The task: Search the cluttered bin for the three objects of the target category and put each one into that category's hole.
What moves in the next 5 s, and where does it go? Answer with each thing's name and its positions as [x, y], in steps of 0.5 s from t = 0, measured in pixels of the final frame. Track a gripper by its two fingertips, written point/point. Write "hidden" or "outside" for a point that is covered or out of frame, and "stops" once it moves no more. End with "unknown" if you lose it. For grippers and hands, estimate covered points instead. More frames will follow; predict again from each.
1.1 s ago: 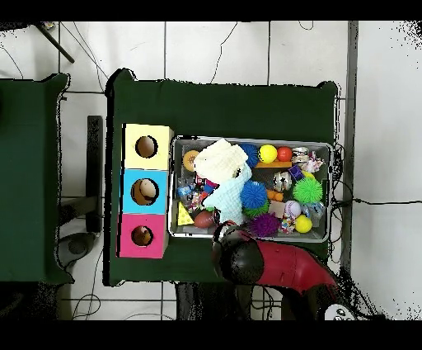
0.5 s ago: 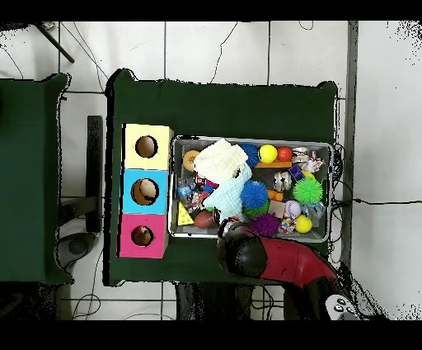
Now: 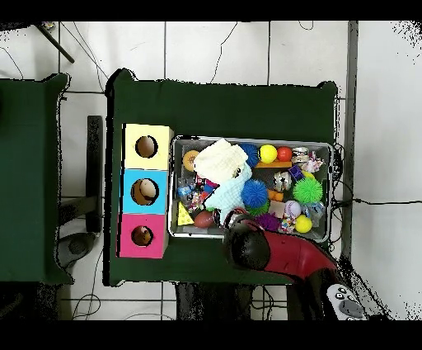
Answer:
blue spiky ball: [255, 193] [256, 190] [256, 189] [256, 189] [257, 187] [258, 186] [260, 180] stops
gripper: [244, 217]/[244, 217] [248, 203]/[248, 203] [247, 203]/[247, 203] [244, 203]/[244, 203] [248, 201]/[249, 201] [257, 200]/[257, 201] [267, 198]/[267, 198] [261, 197]/[262, 198] [248, 195]/[249, 196] [240, 190]/[240, 190] [240, 185]/[240, 185]

